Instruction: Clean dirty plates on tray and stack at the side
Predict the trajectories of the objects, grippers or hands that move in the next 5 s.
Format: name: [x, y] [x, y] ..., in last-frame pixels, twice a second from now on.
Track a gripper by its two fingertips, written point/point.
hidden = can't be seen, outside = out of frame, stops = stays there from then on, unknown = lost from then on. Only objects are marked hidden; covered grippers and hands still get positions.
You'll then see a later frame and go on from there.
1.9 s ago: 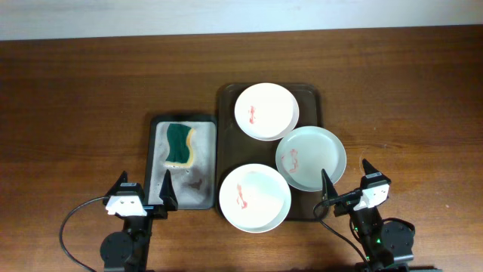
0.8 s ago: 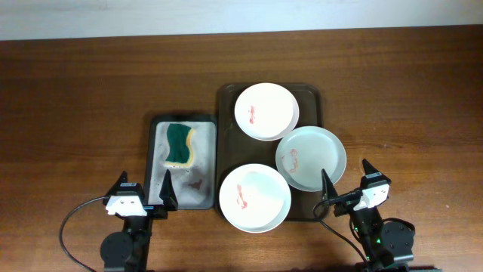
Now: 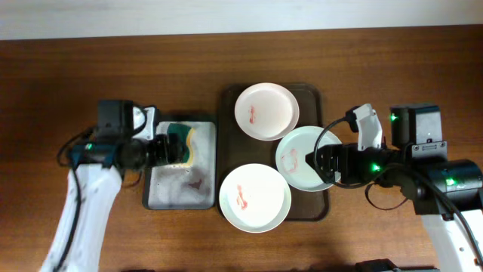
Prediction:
green and yellow sponge: [180, 145] [180, 148] [183, 146] [224, 155] [264, 163] [247, 163] [231, 163] [180, 161] [177, 181] stops
white plate: [255, 198] [255, 198] [255, 198] [260, 184] [266, 169] [261, 171] [256, 172] [267, 165] [277, 151] [282, 149] [331, 150]
pale blue-green plate: [311, 159] [311, 159] [311, 159] [322, 150] [333, 142] stops
robot's left gripper: [151, 151]/[185, 147] [182, 145]/[182, 145] [183, 145]/[183, 145] [232, 156]/[232, 156] [271, 161]/[271, 161] [268, 169]/[268, 169] [229, 166]/[229, 166] [165, 166]/[178, 162] [153, 159]/[192, 150] stops
robot's right gripper: [308, 159]/[338, 155] [297, 187]/[322, 179] [283, 198]/[296, 197] [290, 176]/[290, 176] [297, 175]/[297, 175] [291, 174]/[291, 174] [287, 174]/[287, 174] [308, 158]/[308, 158] [307, 154]/[307, 154] [310, 153]/[310, 153] [312, 141]/[312, 141]

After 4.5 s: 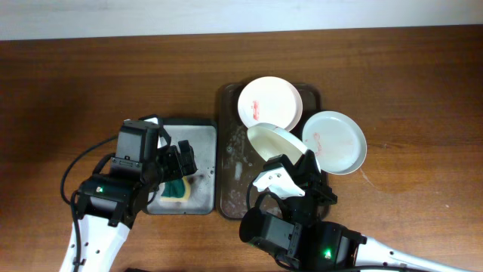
green and yellow sponge: [177, 181] [177, 181] [177, 181] [177, 181] [177, 181] [177, 181] [179, 181] [189, 178] [197, 176] [196, 179] [196, 180]
white plate: [282, 149] [331, 150] [380, 152] [409, 153] stops
pale blue-green plate: [334, 142] [334, 142] [334, 142] [334, 142] [327, 148] [293, 172] [274, 177] stops
robot's left gripper: [153, 159]/[192, 150] [153, 159]/[192, 150] [153, 160]/[192, 150] [153, 160]/[192, 150] [153, 160]/[192, 150] [153, 160]/[192, 150] [156, 164]/[192, 155] [182, 174]/[182, 174] [178, 181]/[197, 177] [181, 182]/[197, 178] [193, 166]/[207, 167]
robot's right gripper: [310, 153]/[310, 153] [312, 141]/[312, 141] [415, 150]/[415, 150] [379, 140]/[392, 151] [360, 141]/[360, 141] [321, 174]/[322, 174] [305, 167]/[317, 166] [307, 175]/[317, 174] stops

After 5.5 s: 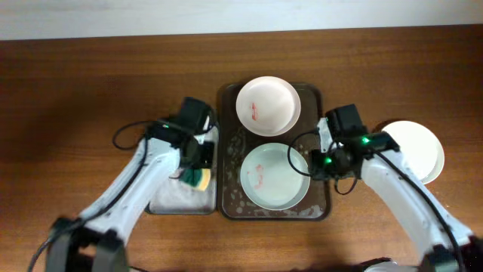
green and yellow sponge: [198, 170] [238, 157] [269, 173] [253, 172] [262, 164] [247, 172] [210, 160] [188, 176] [185, 181] stops
pale blue-green plate: [275, 176] [274, 176] [271, 176] [266, 175] [268, 170] [267, 176] [275, 170] [278, 162] [279, 156] [282, 152] [281, 151]
robot's left gripper: [199, 161]/[199, 161] [242, 146]/[242, 146] [278, 166]/[278, 166] [239, 167]/[239, 167] [278, 156]/[278, 156] [255, 173]/[255, 173] [225, 143]/[225, 143] [170, 167]/[182, 164] [164, 153]/[201, 147] stops
robot's right gripper: [309, 171]/[320, 170] [303, 173]/[303, 173] [303, 174]/[303, 174] [296, 176]/[296, 176] [300, 176]/[300, 176] [300, 178]/[300, 178] [302, 174]/[303, 174] [318, 153]/[318, 153] [303, 155]/[303, 155] [310, 151]/[310, 151] [310, 151]/[310, 151]

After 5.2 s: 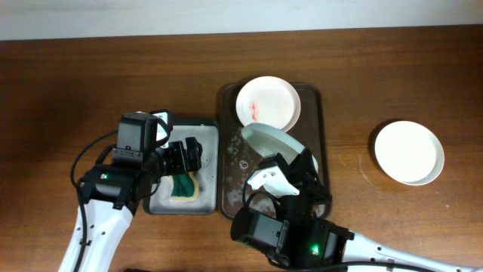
pale blue-green plate: [280, 151] [310, 140] [359, 128] [411, 136] [411, 145] [411, 153] stops
pale pink plate: [268, 107] [268, 107] [268, 107] [268, 111] [268, 118] [272, 128] [283, 148] [281, 155] stops
robot's left gripper: [163, 152]/[201, 147] [163, 152]/[200, 147] [163, 152]/[200, 147] [163, 152]/[200, 147] [163, 152]/[200, 147] [163, 152]/[201, 147] [163, 152]/[200, 147] [163, 152]/[200, 147] [164, 165]/[196, 161] [186, 175]/[187, 175] [176, 173]/[200, 169]
robot's right gripper: [307, 151]/[308, 151] [304, 148]/[304, 148] [390, 146]/[390, 146] [419, 157]/[431, 178] [299, 113]/[315, 112] [299, 119]/[299, 119] [315, 161]/[315, 161] [315, 146]/[331, 147] [312, 155]/[313, 155] [312, 160]/[312, 160] [312, 160]/[312, 160]

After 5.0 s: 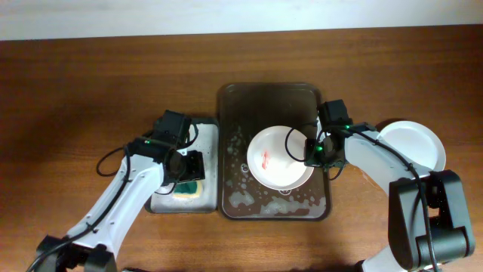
green and yellow sponge: [187, 180] [199, 162] [241, 141] [270, 160] [262, 159] [270, 156] [258, 157] [217, 147] [182, 169] [186, 175] [186, 175]
pale pink plate: [281, 158] [281, 158] [280, 160] [277, 164] [277, 162] [279, 158] [275, 163] [282, 166] [291, 159] [286, 150] [288, 147]
robot's left gripper: [176, 173]/[200, 169] [187, 179]/[187, 179] [249, 133]/[249, 133] [279, 164]/[279, 164] [246, 160]/[246, 160] [290, 160]/[290, 160] [251, 160]/[251, 160] [207, 143]/[207, 143] [176, 169]/[184, 167] [165, 172]/[199, 164] [165, 172]/[199, 164]
robot's right gripper: [312, 160]/[312, 160] [312, 160]/[312, 161] [311, 161]/[311, 161] [310, 162]/[310, 162] [304, 165]/[304, 165] [314, 162]/[314, 162] [306, 164]/[306, 164] [315, 162]/[316, 162] [322, 153]/[322, 152] [312, 149]/[312, 149] [313, 148]/[313, 148]

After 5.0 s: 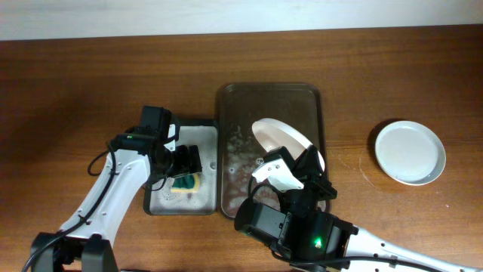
pale pink plate: [288, 147] [290, 145] [287, 146] [324, 136] [411, 144] [411, 152] stops
robot's right gripper: [313, 148]/[313, 148] [310, 144]/[310, 144] [307, 145]/[307, 145] [365, 142]/[365, 142] [433, 165]/[436, 171] [348, 121]/[373, 125] [295, 144]/[330, 135] [295, 154]/[328, 142] [320, 172]/[359, 146] [331, 170]/[374, 157] [327, 167]/[367, 156]

